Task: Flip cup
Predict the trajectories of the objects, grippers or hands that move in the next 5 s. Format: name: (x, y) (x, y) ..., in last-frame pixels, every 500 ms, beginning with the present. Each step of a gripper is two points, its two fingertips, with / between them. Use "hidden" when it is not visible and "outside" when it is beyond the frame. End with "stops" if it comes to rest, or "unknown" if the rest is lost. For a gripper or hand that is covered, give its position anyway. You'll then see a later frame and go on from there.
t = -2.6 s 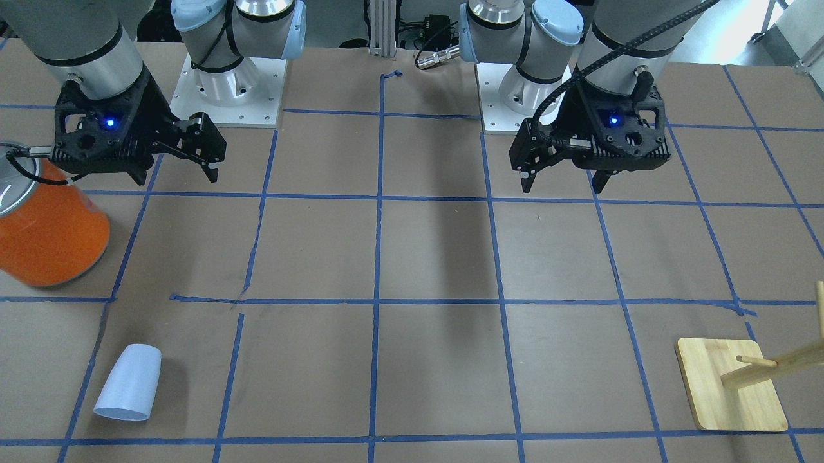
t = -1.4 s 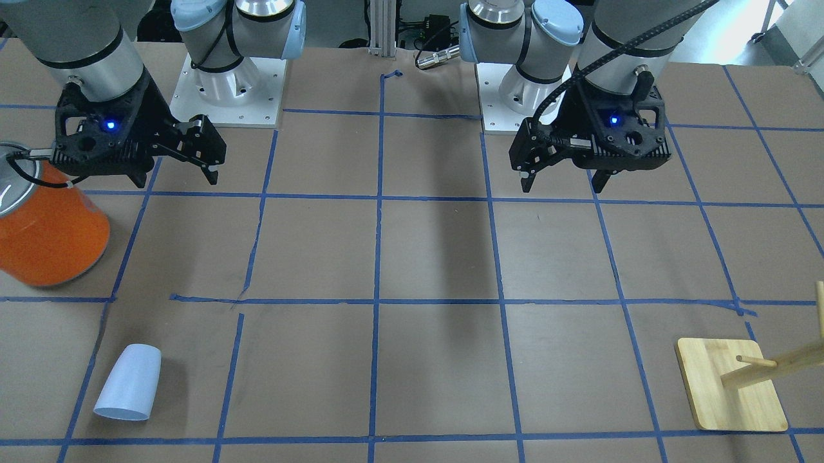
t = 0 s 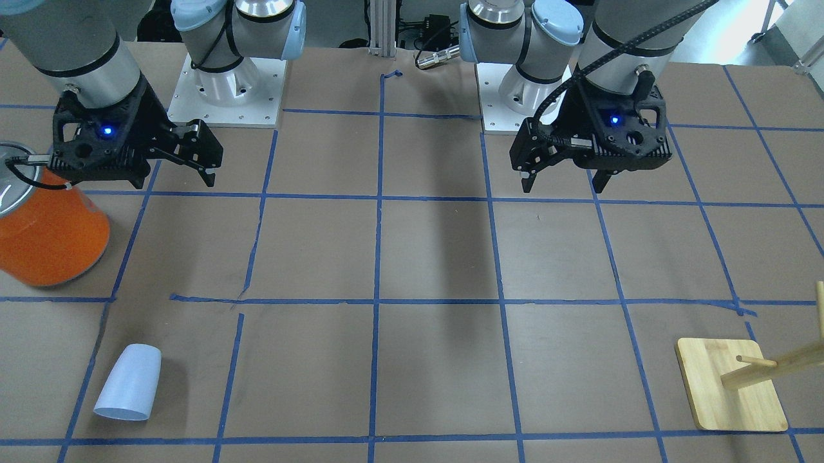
light blue cup: (129, 383) (129, 383) (129, 383) (129, 383) (129, 383) (129, 383) (129, 383) (139, 385) (210, 393) (282, 396) (353, 377)
robot's right gripper: (211, 182)/(146, 183) (211, 182)/(146, 183) (175, 196)/(108, 198) (130, 262)/(62, 268) (130, 331)/(66, 337) (145, 373)/(88, 375) (157, 387)/(104, 386) (160, 389)/(118, 389) (182, 385)/(133, 396) (303, 373)/(261, 405) (385, 344)/(367, 383)

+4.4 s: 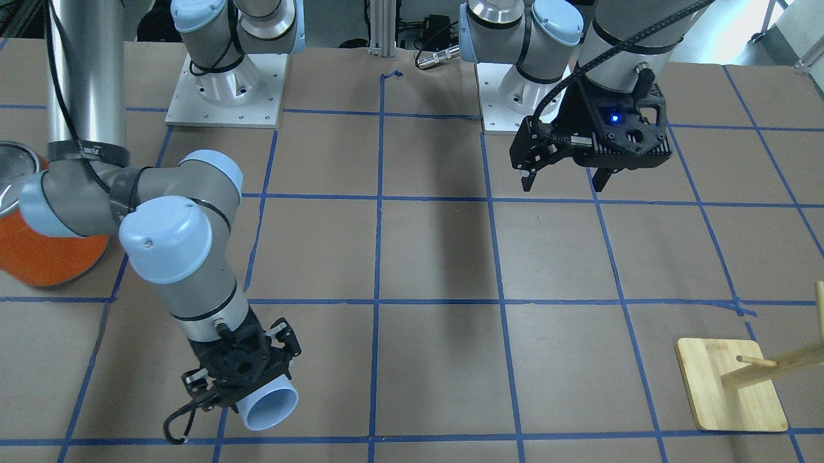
light blue cup: (265, 400) (338, 384) (400, 348) (423, 332) (431, 325) (432, 323) (434, 322) (438, 322) stops
robot's left gripper: (592, 188)/(527, 188) (593, 188)/(528, 188) (597, 187)/(532, 187) (597, 185)/(532, 185) (595, 184)/(530, 183) (591, 181)/(527, 180) (591, 180)/(528, 180) (592, 180)/(528, 179) (600, 185)/(536, 182) (598, 215)/(541, 207) (542, 271)/(496, 258)
robot's right gripper: (282, 376)/(237, 404) (369, 352)/(345, 390) (413, 328)/(408, 367) (433, 314)/(436, 351) (432, 308)/(435, 344) (434, 306)/(438, 341) (436, 302)/(441, 341) (438, 297)/(441, 341) (419, 286)/(399, 329) (315, 264)/(264, 294) (210, 223)/(140, 235)

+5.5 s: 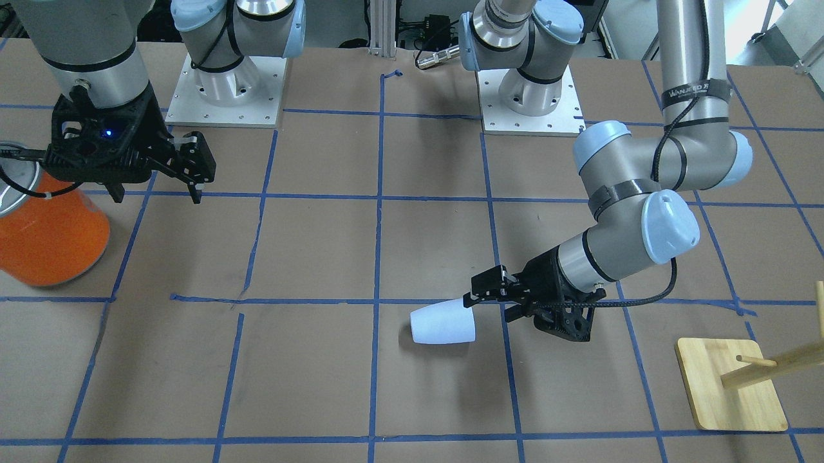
light blue cup: (443, 323) (443, 323) (443, 323) (446, 323) (448, 323) (454, 324) (502, 339) (550, 354) (596, 369) stops
robot's left gripper: (504, 314)/(465, 301) (482, 318)/(449, 306) (467, 317)/(438, 306) (451, 317)/(428, 307) (434, 312)/(432, 311) (452, 313)/(451, 313) (538, 332)/(535, 332) (583, 351)/(580, 351) (581, 360)/(578, 360) (602, 354)/(571, 352) (600, 294)/(554, 290)
robot's right gripper: (196, 199)/(125, 199) (218, 198)/(152, 194) (214, 189)/(149, 184) stops

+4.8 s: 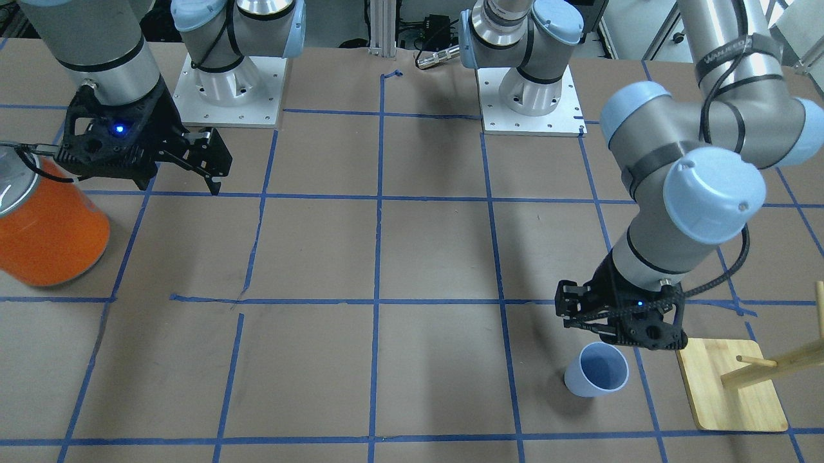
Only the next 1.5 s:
robot's left gripper: (607, 327)/(566, 323) (592, 232)/(542, 227) (587, 187)/(537, 183) (586, 183)/(536, 179)

